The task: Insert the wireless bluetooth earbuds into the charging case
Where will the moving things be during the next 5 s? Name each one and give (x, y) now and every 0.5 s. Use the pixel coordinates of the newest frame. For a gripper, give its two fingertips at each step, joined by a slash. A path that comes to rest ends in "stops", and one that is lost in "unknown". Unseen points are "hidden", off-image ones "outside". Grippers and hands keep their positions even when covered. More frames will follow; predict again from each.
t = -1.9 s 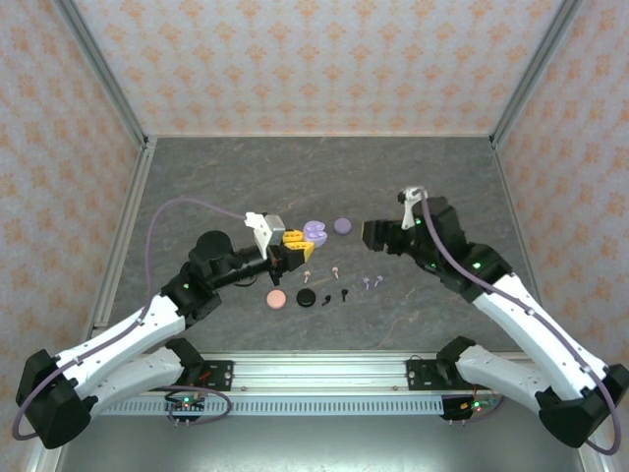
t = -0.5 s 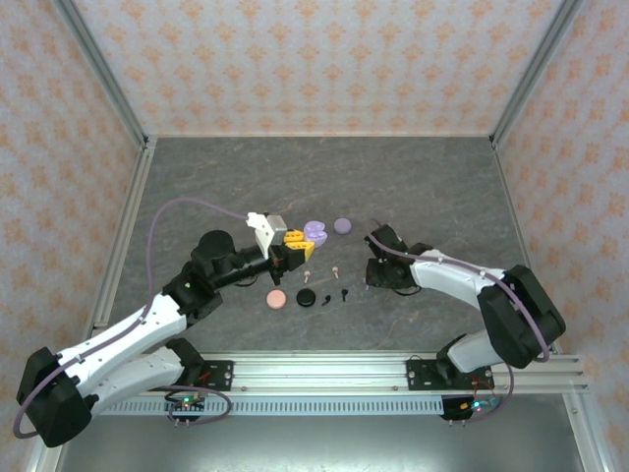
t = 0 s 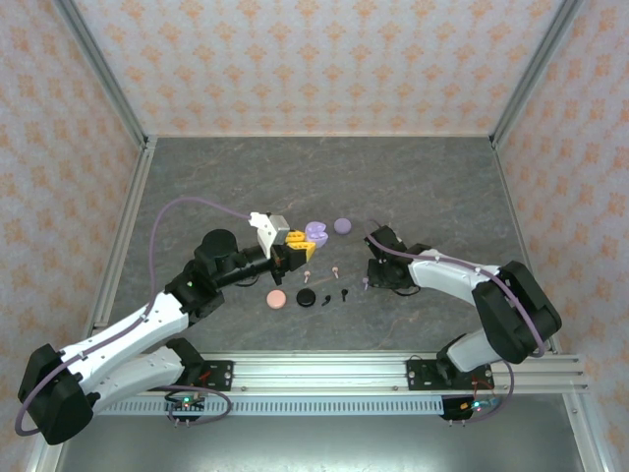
purple charging case: (316, 234) (316, 234) (320, 232) (323, 227) (326, 225) (326, 224) (327, 224) (328, 224) (328, 223) (315, 225) (310, 227)
purple earbud: hidden hidden hidden hidden hidden hidden hidden hidden (332, 222) (318, 222) (314, 224)
robot's left gripper: (312, 240)/(314, 243) (312, 239)/(314, 242) (316, 237)/(318, 241) (319, 233)/(321, 236) (322, 230)/(325, 233) (323, 230)/(325, 233) (323, 230)/(326, 233) (325, 230)/(327, 233) (325, 229)/(327, 233) (309, 231)/(312, 235) (306, 233)/(309, 236)
robot's right gripper: (376, 277)/(384, 278) (376, 272)/(382, 272) (378, 225)/(384, 225) (362, 211)/(367, 210) (345, 211)/(351, 210) (333, 212)/(339, 210) (332, 216)/(337, 214) (330, 219)/(338, 217) (336, 207)/(358, 200) (367, 256)/(386, 255) (364, 278)/(377, 278)

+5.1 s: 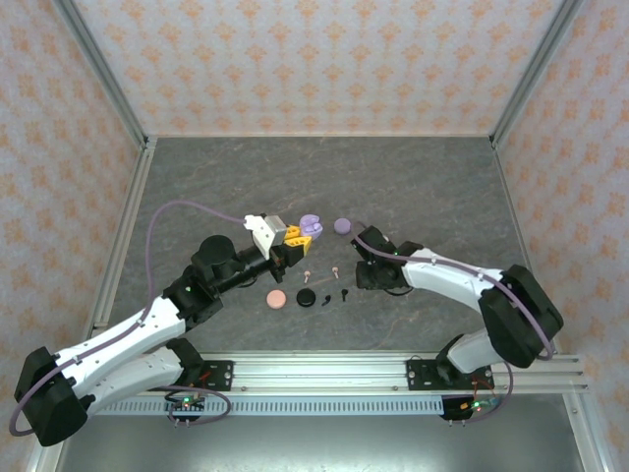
purple charging case: (310, 227) (310, 227) (314, 229) (321, 232) (329, 234) stops
purple earbud: (313, 224) (313, 224) (317, 226) (324, 230) (332, 232) hidden hidden hidden hidden hidden hidden
robot's left gripper: (306, 233)/(309, 236) (306, 233)/(309, 236) (306, 233)/(309, 236) (315, 237)/(318, 240) (325, 239)/(327, 243) stops
robot's right gripper: (364, 278)/(377, 278) (360, 280)/(370, 279) (362, 277)/(368, 277) (359, 228)/(365, 227) (341, 227)/(347, 223) (332, 223)/(338, 219) (330, 223)/(336, 219) (331, 230)/(336, 225) (332, 226)/(337, 222) stops

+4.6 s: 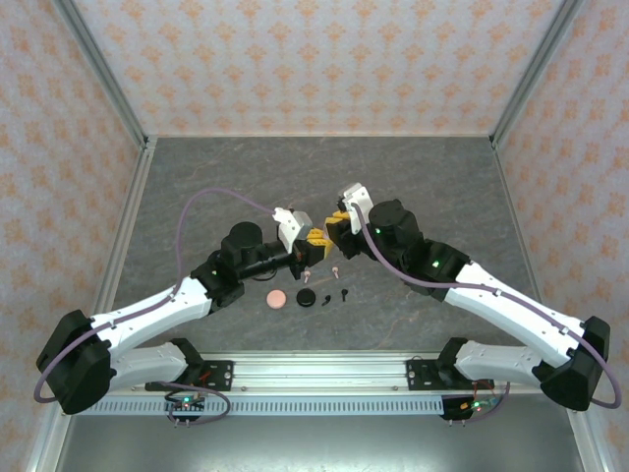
robot's left gripper: (329, 238)/(331, 241) (328, 240)/(331, 243) (329, 241)/(331, 244) (331, 235)/(333, 238) (334, 234)/(336, 237) (334, 234)/(336, 237) (333, 233)/(336, 236) (332, 234)/(334, 237) (331, 233)/(334, 236) (332, 229)/(334, 232) (336, 225)/(338, 227)
robot's right gripper: (329, 220)/(335, 216) (329, 223)/(334, 219) (330, 222)/(336, 218) (334, 217)/(340, 213) (334, 216)/(340, 212) (336, 218)/(342, 214) (335, 219)/(341, 215) (334, 219)/(340, 215) (334, 217)/(340, 214) (335, 211)/(341, 208) (336, 206)/(341, 203)

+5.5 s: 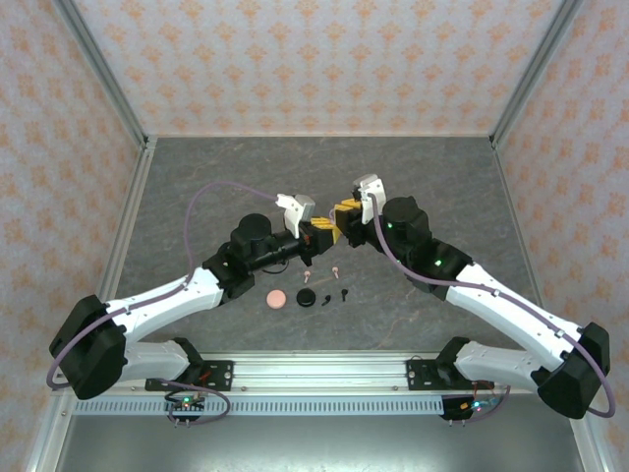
robot's right gripper: (337, 207)/(343, 204) (338, 212)/(344, 209) (337, 211)/(343, 208) (336, 212)/(342, 209) (333, 211)/(340, 208) (331, 211)/(339, 207) (330, 210)/(340, 206) (330, 209)/(344, 203) (330, 208)/(347, 202) (330, 204)/(349, 197) (340, 199)/(358, 194)

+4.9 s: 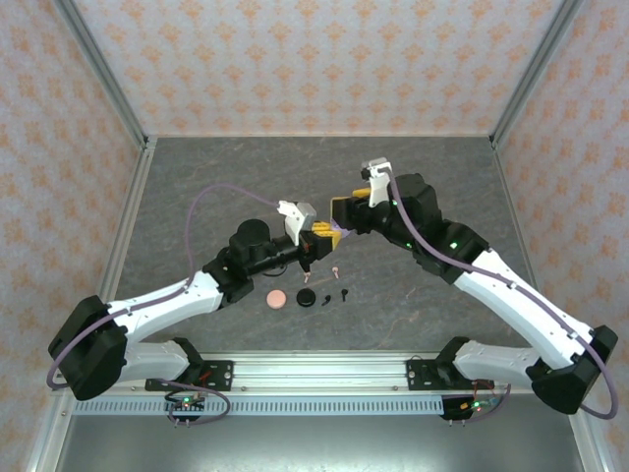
robot's right gripper: (335, 201)/(354, 194) (349, 206)/(360, 204) (337, 214)/(348, 213) (334, 217)/(346, 215) (333, 219)/(343, 217) (336, 220)/(341, 219) (342, 219)/(347, 217) (343, 221)/(347, 217) (345, 219)/(349, 215) (345, 222)/(349, 217) (345, 227)/(349, 222)

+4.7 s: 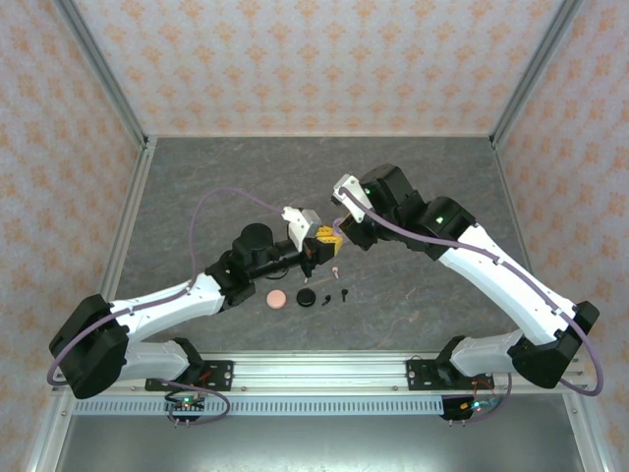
purple charging case: (343, 230) (343, 230) (344, 230) (342, 231) (341, 231) (339, 229) (330, 227) (322, 225) (317, 226) stops
robot's left gripper: (338, 235)/(341, 238) (339, 238)/(341, 241) (339, 238)/(341, 241) (337, 236)/(339, 240) (338, 238)/(340, 241) (341, 238)/(343, 241) (333, 227)/(335, 229) (317, 226)/(321, 227) (309, 231)/(323, 232) (275, 213)/(297, 213) (228, 222)/(257, 216)
robot's right gripper: (345, 224)/(349, 219) (343, 229)/(348, 223) (340, 231)/(351, 220) (355, 222)/(384, 205) (331, 235)/(347, 224) (340, 235)/(352, 222) (373, 218)/(405, 213) (378, 228)/(412, 228) (373, 235)/(406, 234) (341, 269)/(369, 258) (303, 306)/(326, 285)

